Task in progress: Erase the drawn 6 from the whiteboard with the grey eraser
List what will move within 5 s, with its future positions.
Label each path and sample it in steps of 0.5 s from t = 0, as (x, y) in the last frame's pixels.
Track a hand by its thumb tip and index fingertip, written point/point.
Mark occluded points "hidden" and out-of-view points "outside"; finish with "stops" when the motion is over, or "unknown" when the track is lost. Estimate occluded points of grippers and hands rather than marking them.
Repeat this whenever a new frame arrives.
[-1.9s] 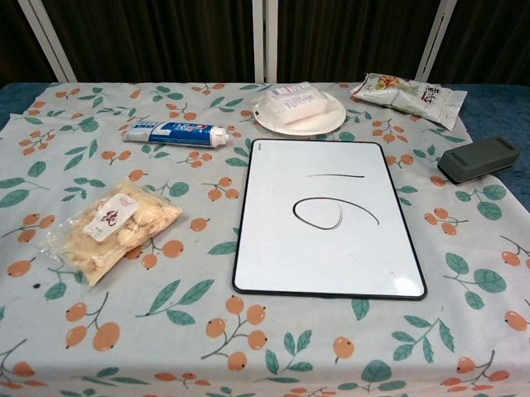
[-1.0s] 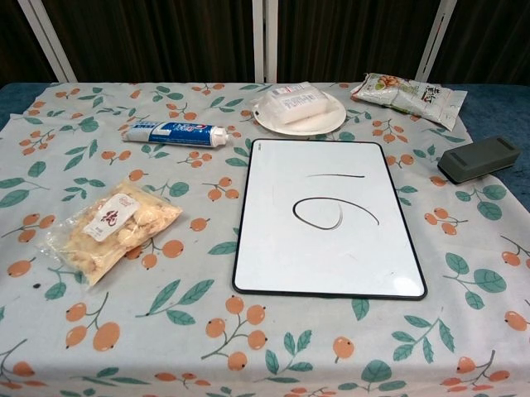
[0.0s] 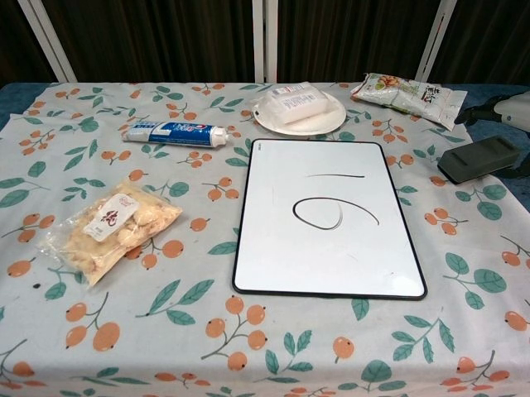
grey whiteboard eraser: (479, 160) (479, 160) (479, 160) (479, 160) (478, 160) (477, 162) (478, 160) (417, 157) (381, 217) (352, 213) (313, 182)
five-fingered robot hand: (492, 173)/(455, 122) (480, 175)/(450, 141) (476, 176)/(449, 148) (474, 176)/(449, 152) (470, 175)/(446, 155) (468, 178)/(446, 157) (468, 175)/(447, 155) (411, 175)/(383, 150) (380, 238)/(348, 212) (352, 233)/(321, 207) (308, 201)/(284, 174)

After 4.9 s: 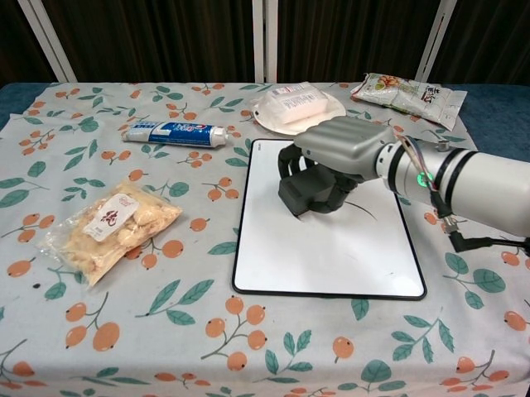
grey whiteboard eraser: (315, 187) (306, 163) (301, 178) (326, 220) (348, 193) (346, 152) (343, 158) (359, 190) (386, 222) (362, 198) (355, 185)
five-fingered robot hand: (311, 206)/(286, 179) (296, 179)/(276, 154) (291, 196)/(269, 170) (323, 241)/(293, 213) (338, 212)/(313, 184) (330, 166)/(316, 141) (328, 172)/(313, 145) (344, 205)/(326, 175) (378, 241)/(351, 210) (350, 218)/(328, 187) (341, 203)/(322, 173)

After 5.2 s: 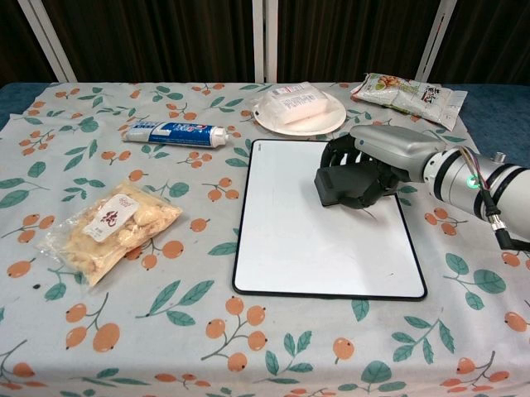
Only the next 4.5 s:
grey whiteboard eraser: (356, 182) (373, 215) (378, 232) (361, 189) (348, 186) (365, 207) (437, 169) (508, 160) (498, 180) (499, 187)
five-fingered robot hand: (341, 200)/(324, 170) (358, 234)/(339, 201) (365, 251)/(342, 217) (345, 207)/(328, 175) (331, 202)/(317, 172) (350, 228)/(329, 193) (420, 191)/(398, 156) (490, 180)/(467, 146) (484, 201)/(460, 170) (503, 202)/(462, 120)

